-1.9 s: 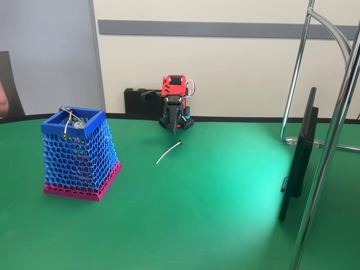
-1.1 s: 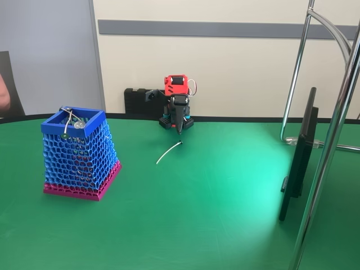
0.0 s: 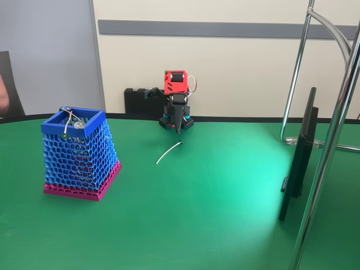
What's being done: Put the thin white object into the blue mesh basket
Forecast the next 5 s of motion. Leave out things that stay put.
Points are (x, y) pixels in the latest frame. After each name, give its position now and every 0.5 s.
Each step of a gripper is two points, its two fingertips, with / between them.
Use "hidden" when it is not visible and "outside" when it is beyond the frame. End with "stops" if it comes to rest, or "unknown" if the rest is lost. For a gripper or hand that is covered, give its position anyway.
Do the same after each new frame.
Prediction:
thin white wire with round end: (169, 151) (169, 151) (169, 151) (169, 151) (169, 151) (169, 151) (169, 151) (170, 151) (172, 143) (165, 120) (143, 113)
gripper: (177, 134)/(177, 134) (173, 128)/(173, 128) (174, 131)/(174, 131) (170, 136)/(170, 136) (173, 139)/(175, 140) (175, 140)/(179, 142) (176, 142)/(181, 144) (176, 143)/(178, 144) (180, 142)/(180, 142) (187, 126)/(187, 125) (172, 109)/(172, 109)

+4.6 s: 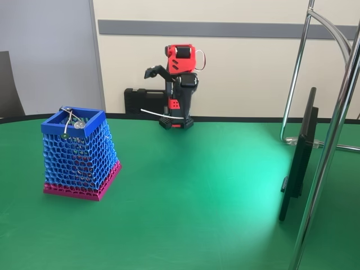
thin white wire with round end: (164, 115) (138, 112) (111, 110) (96, 114) (84, 111) (75, 116) (79, 132) stops
gripper: (186, 122)/(186, 122) (164, 108)/(163, 107) (129, 110)/(129, 110) (102, 108)/(102, 108) (82, 101)/(80, 100) (60, 86)/(56, 83) (86, 69)/(82, 65) (140, 83)/(138, 78) (160, 106)/(159, 104) (169, 128)/(169, 128) (170, 135)/(170, 135)

